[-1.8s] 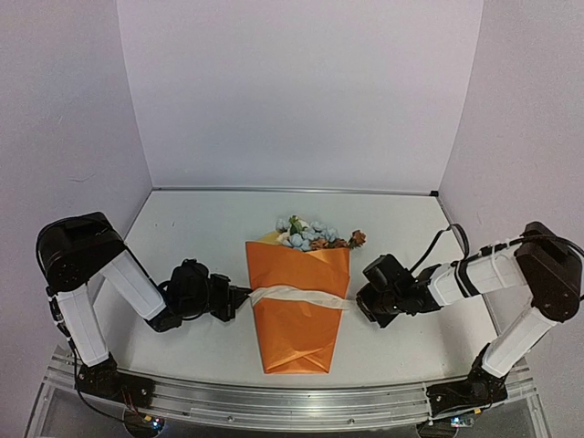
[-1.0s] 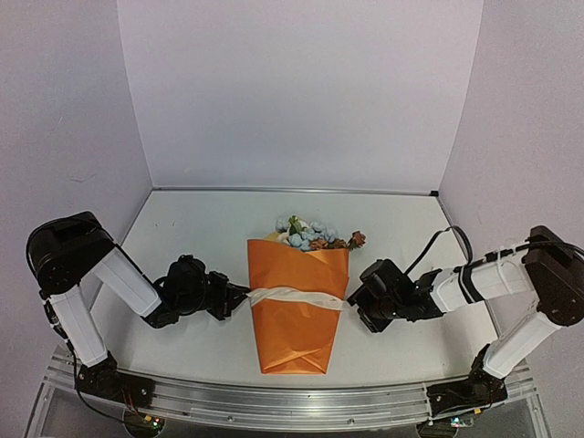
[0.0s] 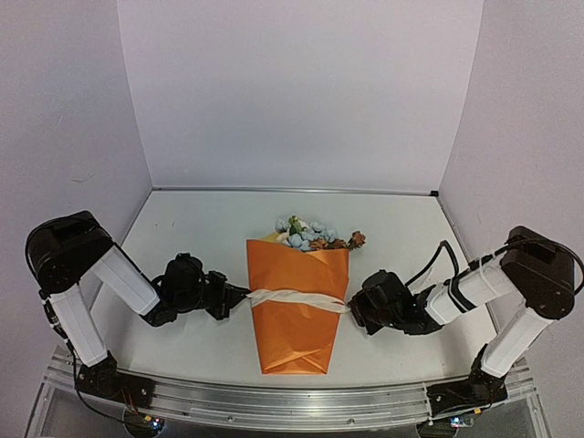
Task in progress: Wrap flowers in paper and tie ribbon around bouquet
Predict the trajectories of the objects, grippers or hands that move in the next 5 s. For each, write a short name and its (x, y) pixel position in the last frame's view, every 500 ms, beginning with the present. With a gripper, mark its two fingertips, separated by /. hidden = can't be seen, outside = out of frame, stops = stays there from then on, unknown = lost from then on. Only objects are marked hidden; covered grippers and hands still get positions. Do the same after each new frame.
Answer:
orange paper-wrapped bouquet: (298, 293) (298, 292) (297, 289) (298, 282) (298, 281) (298, 282) (298, 279) (299, 284) (295, 287) stops
white printed ribbon: (298, 297) (296, 299) (288, 301) (288, 300) (287, 301) (287, 303) (293, 290) (292, 303) (285, 306) (294, 306) (297, 307)
left gripper: (251, 291)/(248, 295) (243, 291)/(241, 295) (219, 297)/(216, 302) (182, 291)/(180, 295) (172, 289)/(169, 293) (168, 288)/(165, 292) (164, 275)/(162, 278) (166, 285)/(163, 288) (165, 265)/(162, 268) (177, 236)/(175, 241) (177, 229)/(175, 234)
right gripper: (349, 303)/(350, 308) (351, 303)/(353, 308) (360, 297)/(362, 301) (390, 296)/(393, 301) (400, 297)/(403, 303) (405, 299)/(408, 305) (411, 287)/(415, 293) (411, 300)/(414, 307) (421, 308)/(424, 315) (362, 278)/(370, 286) (256, 260)/(271, 267)

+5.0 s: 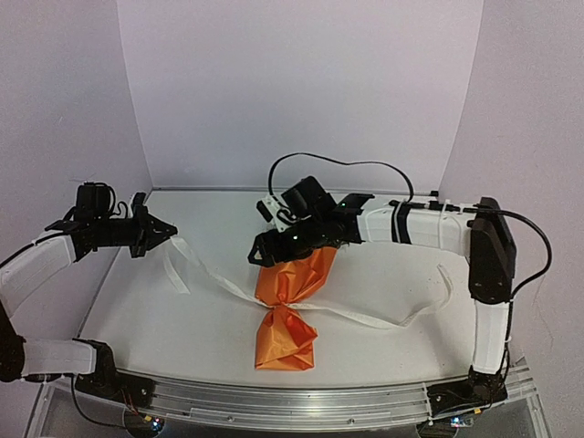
orange paper-wrapped bouquet: (293, 287) (255, 300) (267, 300) (304, 298) (304, 307) (304, 307) (304, 307) (304, 307) (303, 305) (297, 291) (304, 286)
white printed ribbon: (297, 307) (283, 327) (286, 325) (308, 317) (309, 319) (311, 319) (310, 319) (313, 319) (320, 317) (322, 309) (327, 306)
left gripper: (177, 229)/(175, 234) (176, 226)/(174, 230) (181, 235)/(179, 239) (198, 243)/(197, 247) (207, 235)/(205, 240) (202, 234)/(201, 238) (203, 238)/(201, 243) (214, 268)/(211, 271) (251, 293)/(248, 298) (266, 290)/(263, 295) (272, 292)/(268, 297)
right gripper: (249, 258)/(264, 266) (224, 270)/(238, 277) (264, 278)/(269, 283) (299, 270)/(308, 275) (283, 272)/(310, 281) (230, 296)/(245, 306) (224, 286)/(236, 298) (258, 286)/(263, 293) (296, 301)/(299, 308) (308, 284)/(311, 290) (313, 279)/(316, 285)

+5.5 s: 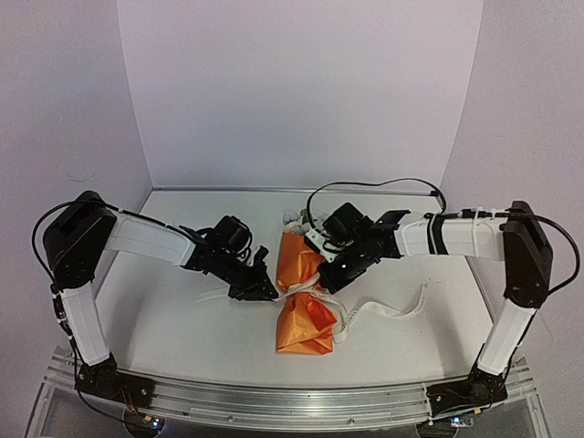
white printed ribbon: (333, 303) (329, 301) (327, 300) (327, 300) (327, 300) (327, 300) (327, 300) (327, 300) (327, 298) (323, 293) (315, 284)
left gripper: (278, 295)/(275, 299) (265, 282)/(263, 287) (269, 270)/(267, 275) (292, 274)/(289, 279) (305, 285)/(301, 289) (305, 286)/(301, 291) (305, 286)/(301, 291) (305, 286)/(301, 291) (305, 286)/(301, 291) (306, 284)/(303, 289) (309, 282)/(306, 286)
right gripper: (319, 273)/(322, 279) (313, 282)/(316, 288) (318, 284)/(321, 291) (320, 286)/(324, 293) (326, 288)/(331, 305) (350, 297)/(356, 312) (377, 301)/(398, 307) (358, 292)/(373, 303) (361, 276)/(370, 282) (347, 249)/(352, 253) (318, 212)/(322, 216)

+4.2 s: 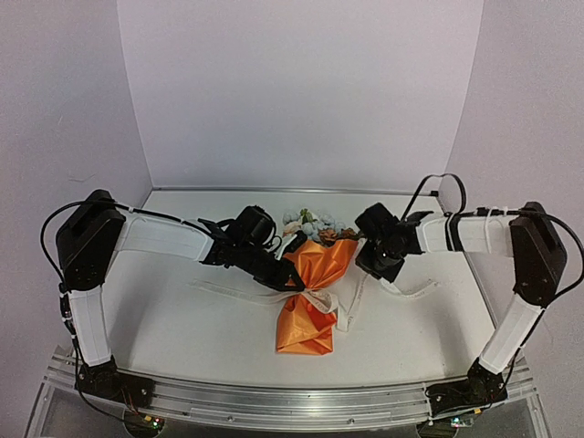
white printed ribbon: (327, 297) (319, 289) (313, 282) (310, 282) (308, 283) (308, 283) (305, 283) (300, 282) (294, 284) (288, 287) (282, 289)
left gripper: (305, 286)/(301, 291) (307, 283)/(304, 288) (307, 275)/(304, 279) (295, 245)/(293, 250) (296, 239)/(294, 245) (304, 243)/(302, 250) (303, 236)/(300, 243) (295, 224)/(293, 229) (289, 232)/(287, 237) (284, 241)/(281, 246) (278, 250)/(275, 254)
right gripper: (363, 268)/(368, 273) (334, 231)/(338, 236) (308, 204)/(312, 208) (298, 214)/(301, 219) (294, 219)/(297, 224) (294, 221)/(297, 226) (302, 227)/(305, 231) (315, 235)/(318, 239) (319, 255)/(325, 261) (324, 276)/(332, 283) (328, 297)/(339, 305)

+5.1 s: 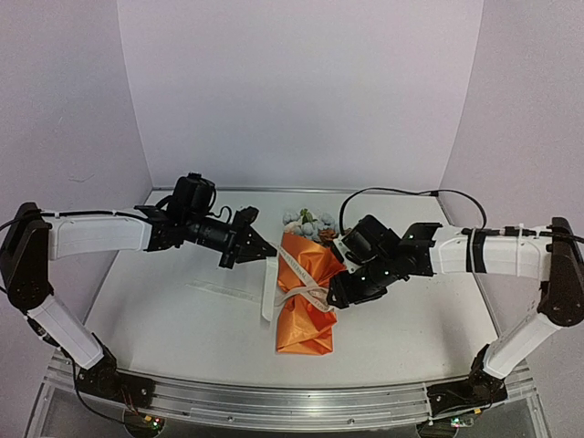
white printed ribbon: (281, 289) (290, 290) (301, 293) (308, 296) (312, 300) (317, 303) (312, 300) (312, 302) (309, 301) stops
left gripper: (277, 251)/(275, 255) (285, 257)/(283, 263) (307, 268)/(305, 273) (328, 277)/(325, 282) (345, 285)/(342, 289) (361, 293)/(359, 297) (359, 284)/(357, 289) (370, 285)/(368, 291) (347, 265)/(345, 270) (313, 241)/(311, 247) (317, 256)/(314, 261)
right gripper: (328, 300)/(339, 308) (330, 281)/(336, 289) (329, 266)/(333, 272) (328, 259)/(331, 264) (328, 258)/(331, 262) (328, 256)/(331, 261) (330, 260)/(334, 265) (339, 261)/(343, 266) (337, 266)/(341, 270) (329, 272)/(333, 277) (327, 274)/(331, 278)

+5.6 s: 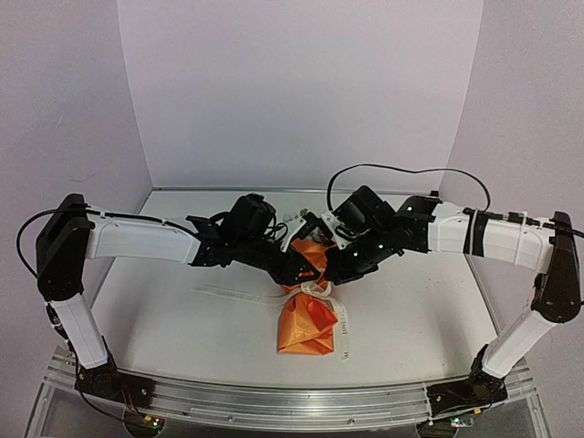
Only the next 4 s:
left gripper: (320, 273)/(317, 278) (322, 271)/(318, 276) (316, 274)/(313, 279) (314, 267)/(312, 271) (305, 258)/(303, 263) (300, 253)/(298, 258) (300, 250)/(298, 255) (295, 247)/(293, 252) (288, 251)/(286, 256)
right gripper: (325, 276)/(328, 280) (325, 275)/(328, 279) (319, 273)/(323, 277) (316, 276)/(321, 281) (311, 291)/(319, 297) (304, 296)/(313, 304) (303, 290)/(309, 296) (314, 287)/(318, 293) (331, 308)/(336, 314)

